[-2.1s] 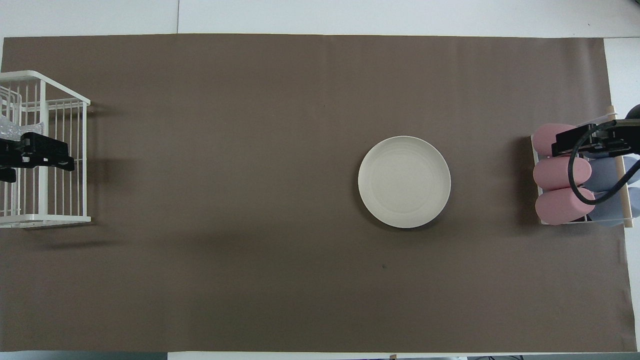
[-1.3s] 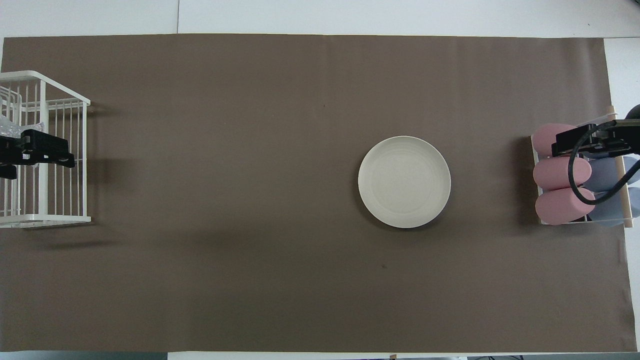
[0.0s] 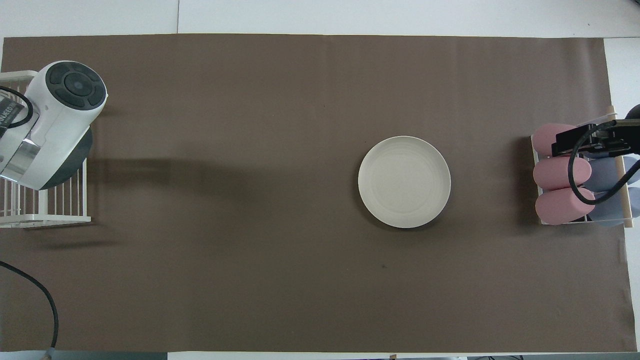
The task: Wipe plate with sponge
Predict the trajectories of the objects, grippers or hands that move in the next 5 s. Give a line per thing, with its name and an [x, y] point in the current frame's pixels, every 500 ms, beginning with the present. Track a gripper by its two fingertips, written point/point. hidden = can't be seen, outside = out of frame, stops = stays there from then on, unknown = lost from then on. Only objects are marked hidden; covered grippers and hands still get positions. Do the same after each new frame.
silver mesh sponge: hidden hidden hidden hidden hidden [74, 148] [150, 155] [226, 171] [271, 182] [299, 193] [305, 197]
robot's left gripper: [60, 135]/[6, 132] [58, 138]/[11, 136] [38, 137]/[28, 137] [29, 133]/[26, 133] [21, 132]/[17, 132] [87, 142]/[84, 143] [137, 134]/[136, 136] [218, 157]/[217, 159] [260, 174]/[260, 175] [292, 188]/[292, 190] [292, 189]/[293, 191]
robot's right gripper: [609, 149]/[556, 149] [609, 149]/[556, 149] [609, 149]/[556, 149] [609, 149]/[556, 149] [609, 149]/[556, 149] [613, 153]/[559, 152] [623, 158]/[570, 147] [614, 163]/[562, 144] [593, 177]/[547, 148] [541, 185]/[504, 145] [429, 215]/[404, 166]

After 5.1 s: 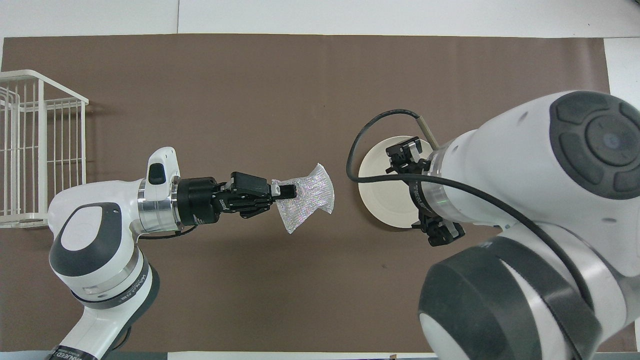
silver mesh sponge: [305, 197] [309, 200] [310, 202] [310, 204] [307, 206] [303, 208] [302, 208] [303, 208] [324, 200] [361, 183] [377, 188]
robot's left gripper: [293, 190]/[293, 191] [297, 193]/[297, 195] [297, 194]/[297, 195] [297, 195]/[297, 197] [297, 197]/[297, 198] [297, 198]/[297, 200] [297, 198]/[297, 200] [295, 195]/[296, 204] [287, 189]/[289, 210] [279, 186]/[279, 206] [233, 180]/[226, 199]
robot's right gripper: [415, 221]/[391, 172] [356, 230]/[333, 180] [350, 227]/[329, 179] [337, 222]/[320, 175] [328, 231]/[309, 185] [322, 218]/[311, 190] [314, 202]/[312, 196] [315, 202]/[313, 197] [337, 198]/[335, 194] [372, 170]/[370, 167] [381, 183]/[380, 180]

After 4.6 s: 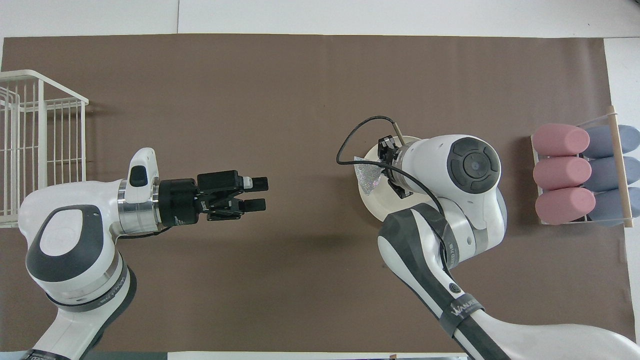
silver mesh sponge: [372, 177] [379, 193] [393, 192] [421, 181] [377, 194] [405, 185] [421, 180] [384, 193] [370, 187] [355, 163] [311, 156]
round white plate: [404, 182] [404, 182] [404, 182] [411, 179] [409, 183] [410, 184] [419, 179] [415, 185] stops
robot's left gripper: [267, 183]/[266, 203] [218, 177]/[209, 196] [197, 176]/[176, 192] [185, 178]/[157, 191] [176, 171]/[147, 185] [166, 168]/[138, 183] [165, 168]/[136, 183] [165, 168]/[136, 183] [164, 167]/[136, 183] [163, 164]/[135, 179] [186, 159]/[162, 176]
robot's right gripper: [381, 169]/[380, 165] [383, 187]/[381, 183] [398, 186]/[396, 183] [430, 174]/[428, 171] [380, 189]/[379, 186] [408, 177]/[407, 174] [432, 170]/[430, 168] [377, 191]/[376, 188] [379, 182]/[378, 179] [372, 154]/[371, 150] [327, 146]/[326, 142]

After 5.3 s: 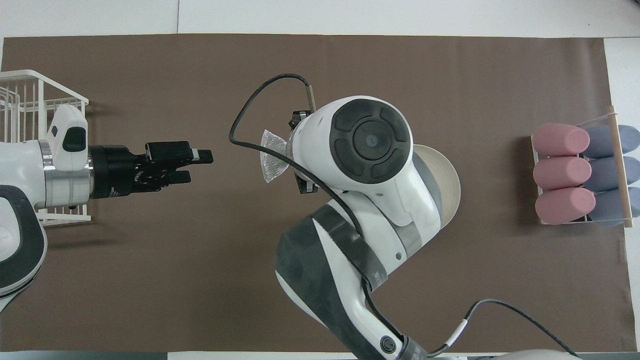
silver mesh sponge: [279, 156] [257, 175] [257, 176] [257, 176] [258, 175] [261, 173] [255, 168] [213, 171] [162, 172] [66, 176] hidden
robot's left gripper: [209, 156]/[189, 175] [232, 164]/[220, 172] [241, 170]/[230, 176] [247, 171]/[242, 174] [246, 172]/[246, 173] [244, 171]/[244, 172] [235, 165]/[235, 166] [207, 163]/[206, 164] [153, 165]/[151, 165] [64, 167]/[61, 167] outside
robot's right gripper: [295, 157]/[294, 152] [270, 180]/[270, 175] [271, 176]/[270, 172] [272, 175]/[271, 171] [272, 175]/[272, 170] [272, 175]/[270, 149] [328, 166]/[311, 121] [438, 142]/[399, 107] [532, 141]/[479, 129] [563, 155]/[507, 156] [592, 156]/[536, 156]

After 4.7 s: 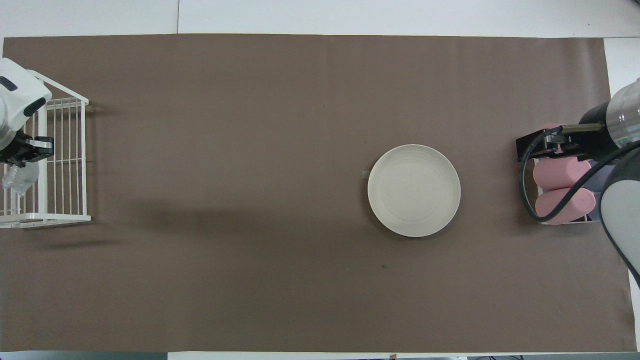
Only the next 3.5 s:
silver mesh sponge: [21, 176] hidden hidden hidden hidden hidden [20, 138] [20, 138]
robot's left gripper: [19, 163]/[16, 163] outside [5, 133]/[2, 133] [15, 133]/[13, 133] [46, 133]/[16, 134] [68, 132]/[15, 136] [87, 117]/[37, 133] [62, 143]/[6, 162]
robot's right gripper: [577, 153]/[521, 154] [600, 155]/[545, 155] [606, 158]/[552, 156] [618, 157]/[563, 156] stops

